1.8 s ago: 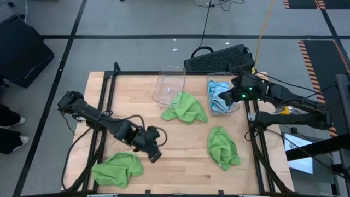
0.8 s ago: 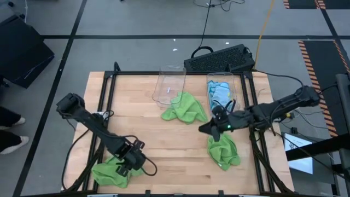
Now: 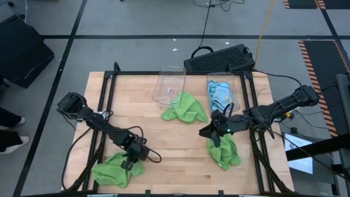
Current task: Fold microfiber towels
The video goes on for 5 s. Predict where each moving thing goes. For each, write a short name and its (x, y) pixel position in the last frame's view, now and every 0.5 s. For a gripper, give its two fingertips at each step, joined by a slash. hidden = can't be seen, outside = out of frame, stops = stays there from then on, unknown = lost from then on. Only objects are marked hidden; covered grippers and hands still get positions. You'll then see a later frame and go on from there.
green microfiber towel: (118, 170) (118, 170) (118, 170) (121, 168) (140, 160) (172, 125) (178, 107) (173, 107) (175, 104) stops
robot's left gripper: (139, 158)/(137, 161) (142, 162)/(141, 162) (139, 157)/(136, 163) (136, 159)/(136, 159) (158, 143)/(158, 143) (171, 103)/(171, 103) (177, 83)/(177, 83) (176, 85)/(177, 85) (175, 80)/(175, 80) stops
robot's right gripper: (199, 134)/(199, 131) (198, 127)/(199, 124) (197, 122)/(197, 120) (200, 123)/(201, 120) (199, 114)/(200, 111) (191, 105)/(192, 101) (192, 95)/(192, 88) (191, 100)/(192, 91) (180, 101)/(184, 90) (180, 95)/(185, 85) (182, 92)/(183, 89)

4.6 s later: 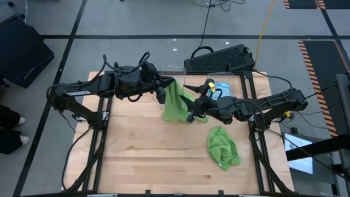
green microfiber towel: (176, 102) (177, 102) (177, 102) (187, 104) (193, 102) (193, 104) (193, 105) stops
robot's left gripper: (175, 78)/(175, 78) (175, 78)/(175, 79) (175, 82)/(175, 82) (173, 87)/(175, 91) (164, 105)/(168, 111) (169, 119)/(172, 125) (174, 101)/(180, 106) (179, 102)/(182, 105) (181, 101)/(181, 101) (183, 104)/(185, 105) (182, 98)/(185, 100)
robot's right gripper: (180, 94)/(184, 86) (182, 92)/(183, 89) (182, 90)/(183, 90) (192, 80)/(192, 80) (196, 77)/(196, 77) (196, 79)/(196, 79) (194, 81)/(194, 81) (194, 82)/(194, 82) (194, 82)/(194, 82) (193, 85)/(193, 85) (193, 86)/(193, 86)

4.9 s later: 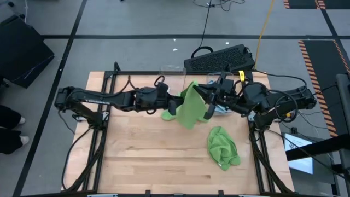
green microfiber towel: (191, 107) (191, 109) (190, 111) (193, 114) (201, 118) (197, 120) (193, 120) (192, 119) (186, 122) (179, 132) (167, 156)
robot's left gripper: (183, 98)/(186, 100) (178, 98)/(182, 100) (185, 99)/(186, 100) (186, 100)/(186, 100) (181, 104)/(181, 104) (181, 107)/(184, 115) (185, 110)/(185, 110) (178, 109)/(178, 109) (166, 110)/(166, 110) (155, 134)/(155, 134) (140, 159)/(140, 159)
robot's right gripper: (194, 85)/(194, 85) (193, 86)/(193, 86) (193, 88)/(193, 88) (198, 95)/(198, 95) (201, 98)/(201, 98) (201, 100)/(201, 99) (201, 100)/(201, 100) (201, 101)/(201, 101) (198, 105)/(198, 105) (193, 115)/(193, 114) (189, 133)/(189, 133)

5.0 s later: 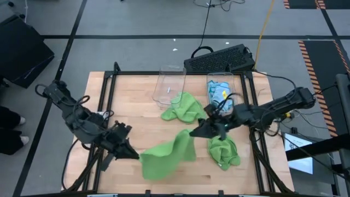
green microfiber towel: (167, 156) (167, 148) (167, 140) (170, 149) (165, 158) (169, 140) (168, 141) (168, 140) (168, 132) stops
robot's left gripper: (140, 159)/(140, 159) (138, 139)/(138, 139) (141, 125)/(141, 125) (141, 156)/(141, 156) (141, 141)/(141, 141) (149, 138)/(149, 138) (141, 137)/(141, 137) (142, 133)/(142, 133) (143, 114)/(143, 114) (142, 108)/(142, 108) (140, 111)/(140, 111)
robot's right gripper: (189, 133)/(189, 133) (176, 130)/(176, 130) (175, 115)/(175, 115) (187, 135)/(187, 135) (187, 135)/(187, 135) (185, 115)/(186, 115) (188, 123)/(188, 123) (191, 119)/(191, 119) (191, 100)/(191, 100) (191, 102)/(191, 102) (192, 106)/(192, 106)

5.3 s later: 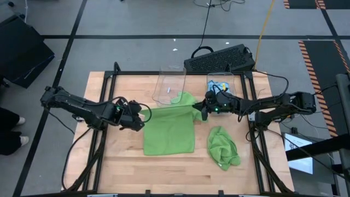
robot's left gripper: (139, 111)/(139, 111) (140, 118)/(140, 118) (141, 124)/(141, 124) (144, 134)/(144, 134) (143, 139)/(143, 139) (143, 142)/(143, 143) (142, 134)/(142, 134) (140, 114)/(140, 114) (139, 113)/(139, 113) (140, 123)/(140, 123) (142, 135)/(142, 135)
robot's right gripper: (192, 105)/(192, 105) (193, 113)/(193, 112) (194, 122)/(194, 122) (196, 129)/(196, 129) (196, 132)/(196, 132) (197, 134)/(197, 134) (194, 129)/(194, 129) (190, 111)/(190, 111) (191, 108)/(191, 108) (193, 115)/(193, 115) (194, 118)/(194, 118)

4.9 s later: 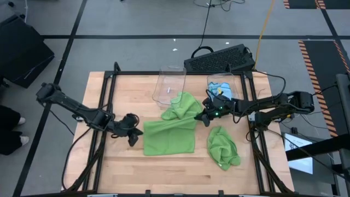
green microfiber towel: (168, 136) (168, 137) (168, 138) (168, 138) (168, 138) (168, 138) (169, 138) (170, 138) (160, 140) (149, 141) (149, 141)
robot's left gripper: (142, 134)/(142, 134) (142, 136)/(142, 136) (142, 135)/(142, 136) (141, 136)/(141, 138) (140, 137)/(141, 140) (141, 139)/(143, 141) (152, 145)/(153, 148) (154, 143)/(155, 146) (138, 146)/(139, 150) (128, 135)/(130, 138) (130, 136)/(133, 137)
robot's right gripper: (194, 118)/(194, 117) (193, 121)/(194, 121) (195, 129)/(195, 129) (196, 135)/(196, 133) (197, 136)/(198, 133) (196, 133)/(197, 131) (194, 131)/(196, 130) (192, 140)/(193, 138) (179, 145)/(182, 142) (174, 136)/(177, 133) (173, 134)/(177, 131)

